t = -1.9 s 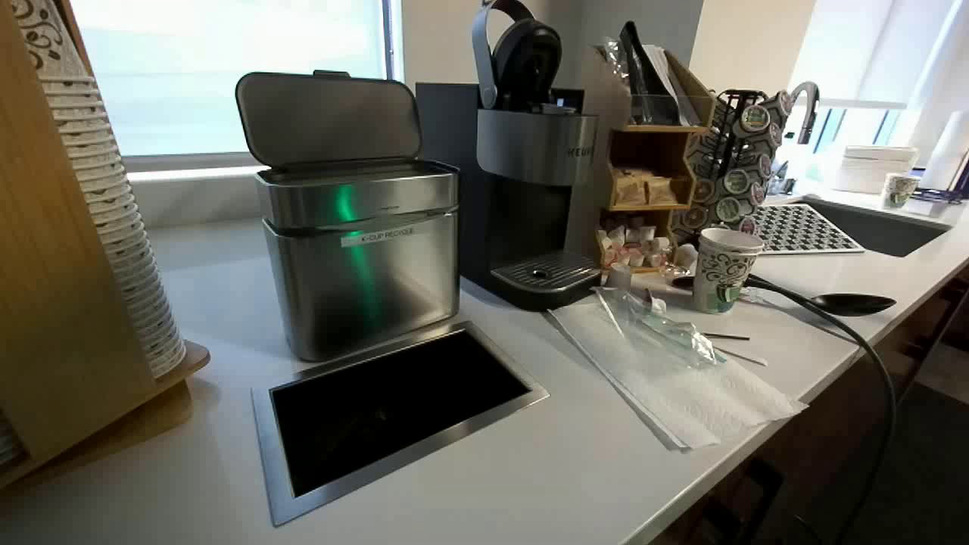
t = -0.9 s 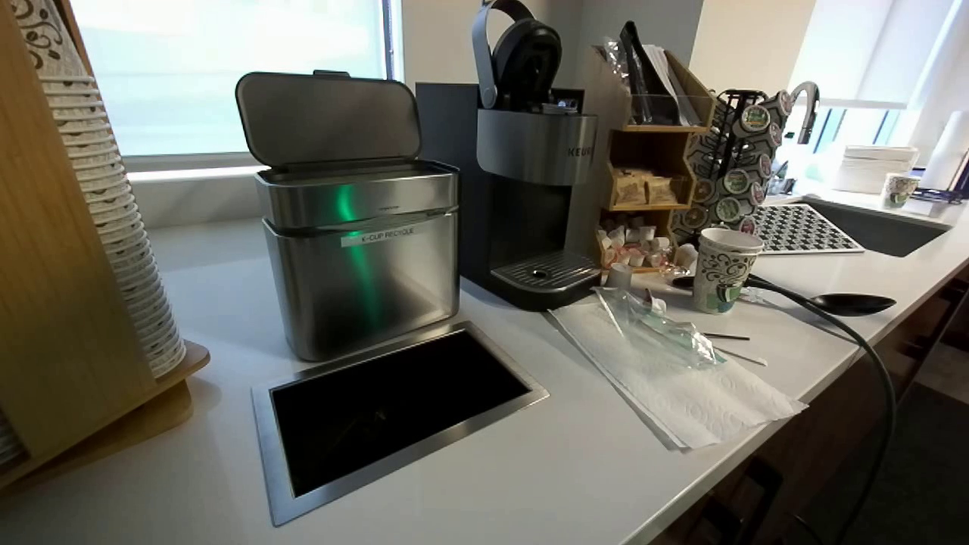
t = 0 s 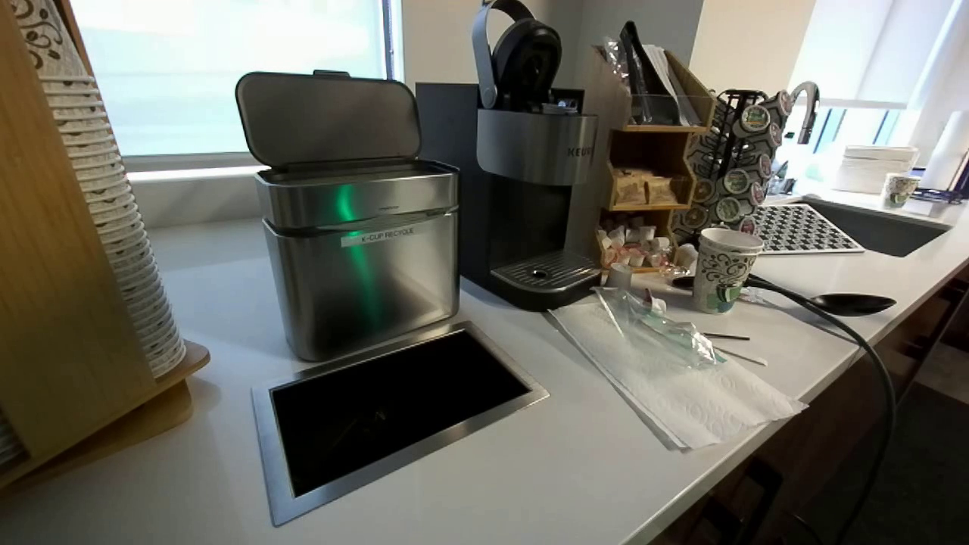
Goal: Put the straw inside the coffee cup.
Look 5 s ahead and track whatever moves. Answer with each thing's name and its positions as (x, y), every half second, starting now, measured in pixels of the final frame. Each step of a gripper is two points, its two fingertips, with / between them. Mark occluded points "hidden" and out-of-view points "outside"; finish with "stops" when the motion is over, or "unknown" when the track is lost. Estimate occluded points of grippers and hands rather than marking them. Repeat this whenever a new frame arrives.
gripper: outside outside (923, 161)/(945, 180) (890, 165)/(917, 188) (807, 205)/(843, 243) (805, 200)/(839, 238) (776, 204)/(810, 241) (703, 247)/(743, 283) (731, 258)/(772, 296) (691, 284)/(721, 322) (691, 302)/(716, 340)

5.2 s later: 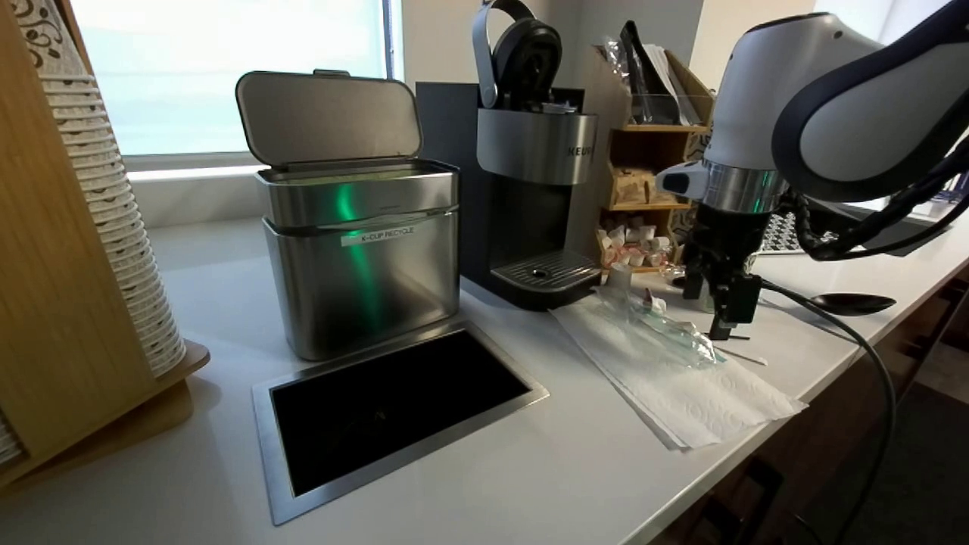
thin black straw: (725, 336) (725, 336) (725, 336) (724, 336) (712, 330) (720, 325) (810, 288) (935, 236) (933, 231) hidden hidden
gripper: (690, 300)/(716, 337) (701, 302)/(731, 337) (703, 314)/(721, 335) (694, 318)/(712, 338) (698, 328)/(700, 330) (700, 324)/(701, 326) (792, 306)/(793, 308) (967, 225)/outside (959, 221)/(961, 223) outside outside

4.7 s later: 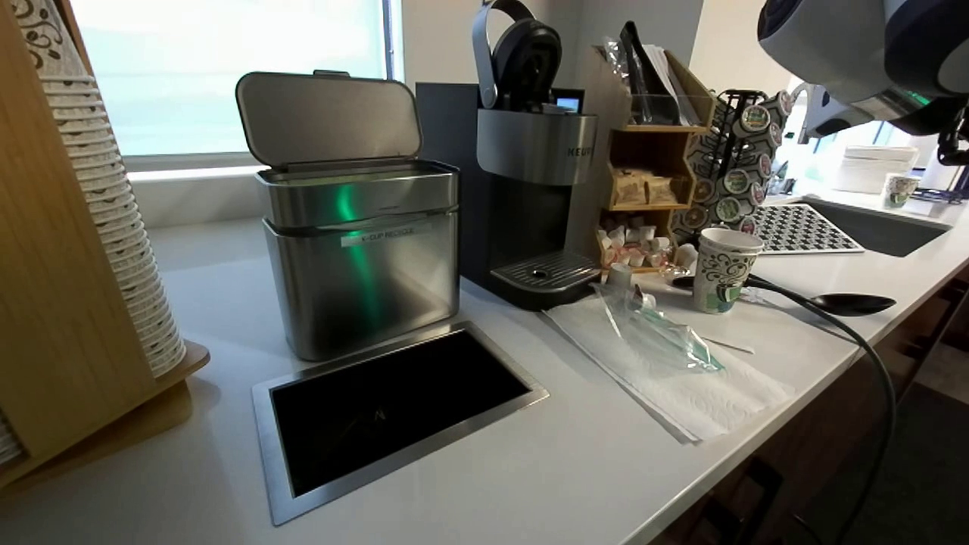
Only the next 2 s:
thin black straw: hidden hidden (883, 170) (799, 164) (783, 173)
gripper: outside outside (893, 142)/(897, 143) (796, 150)/(799, 151) (788, 156)/(791, 157)

